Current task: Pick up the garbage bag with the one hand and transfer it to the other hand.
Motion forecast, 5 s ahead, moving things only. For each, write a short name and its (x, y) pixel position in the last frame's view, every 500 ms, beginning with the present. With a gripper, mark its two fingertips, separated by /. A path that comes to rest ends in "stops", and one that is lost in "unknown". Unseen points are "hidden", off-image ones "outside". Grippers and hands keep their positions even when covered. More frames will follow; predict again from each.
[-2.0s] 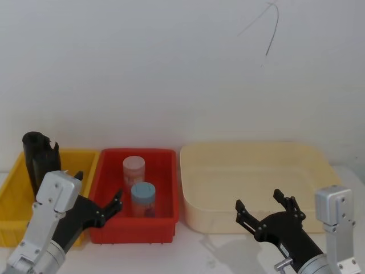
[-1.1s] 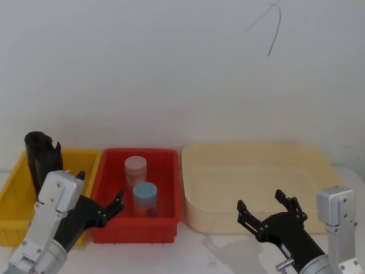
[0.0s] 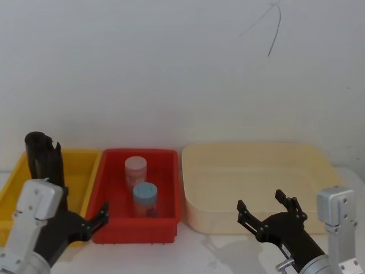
black garbage bag roll: (52, 185) (52, 185) (52, 185) (52, 185) (52, 185) (55, 184) (58, 182) (58, 172) (76, 149) (115, 125) (154, 123)
robot's left gripper: (72, 188)/(110, 203) (39, 187)/(79, 198) (28, 184)/(67, 193) (26, 175)/(64, 184) (30, 166)/(68, 175) (45, 166)/(78, 175) (54, 167)/(73, 172) (54, 159)/(72, 165) (73, 131)/(91, 139) (115, 106)/(133, 114) (157, 105)/(174, 114)
robot's right gripper: (240, 201)/(276, 190) (240, 201)/(276, 190) (240, 201)/(276, 190) (240, 201)/(276, 190) (240, 201)/(276, 190) (240, 201)/(276, 190) (240, 201)/(276, 190) (240, 201)/(276, 190) (240, 201)/(276, 190) (236, 201)/(272, 189) (217, 197)/(250, 182)

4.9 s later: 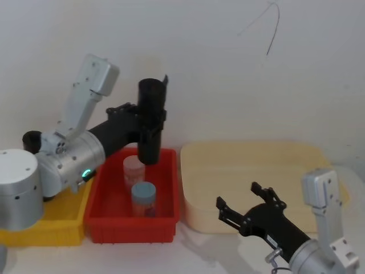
black garbage bag roll: (151, 122) (170, 128) (187, 133) (193, 134) (198, 135) (199, 137) (199, 140) (198, 140) (196, 140) (207, 141) (216, 148)
robot's left gripper: (152, 104)/(169, 113) (177, 110)/(193, 120) (188, 117)/(204, 127) (193, 119)/(209, 129) (198, 116)/(214, 126) (201, 118)/(217, 127) (202, 122)/(219, 131) (203, 123)/(219, 132) (199, 121)/(224, 135) (188, 118)/(220, 135) (164, 113)/(197, 126)
robot's right gripper: (220, 198)/(253, 183) (205, 184)/(237, 169) (196, 169)/(229, 158) (186, 170)/(218, 160) (176, 169)/(208, 158) (165, 165)/(197, 153) (159, 162)/(190, 151) (163, 159)/(182, 152) (165, 158)/(182, 152) (181, 149)/(198, 144) (203, 143)/(220, 139)

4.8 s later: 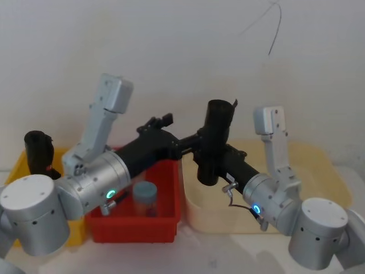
black garbage bag roll: (214, 142) (219, 156) (224, 169) (229, 183) stops
robot's left gripper: (175, 116)/(208, 130) (146, 113)/(181, 124) (134, 114)/(168, 124) (129, 114)/(164, 124) stops
robot's right gripper: (195, 145)/(211, 141) (217, 143)/(236, 139) (225, 140)/(257, 132) (224, 115)/(257, 104) (196, 131)/(227, 114) (159, 177)/(188, 157) (135, 199)/(164, 177) (122, 204)/(152, 183) (118, 200)/(148, 181) (123, 192)/(152, 174) (129, 190)/(158, 172)

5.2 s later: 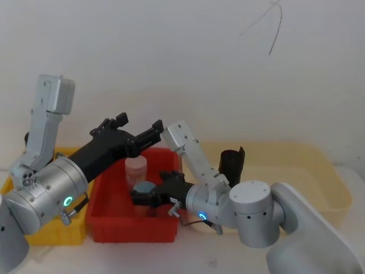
small jar with blue lid: (144, 200) (144, 200) (145, 199) (151, 187) (159, 173) (182, 148) (203, 163) hidden hidden hidden hidden
robot's right gripper: (131, 191)/(158, 173) (130, 198)/(157, 180) (130, 197)/(152, 182) (135, 188)/(153, 177) (146, 165)/(165, 155) (170, 137)/(189, 128) (193, 123)/(216, 113) (197, 122)/(227, 109) (189, 140)/(221, 125) (178, 163)/(211, 146) (173, 170)/(207, 153)

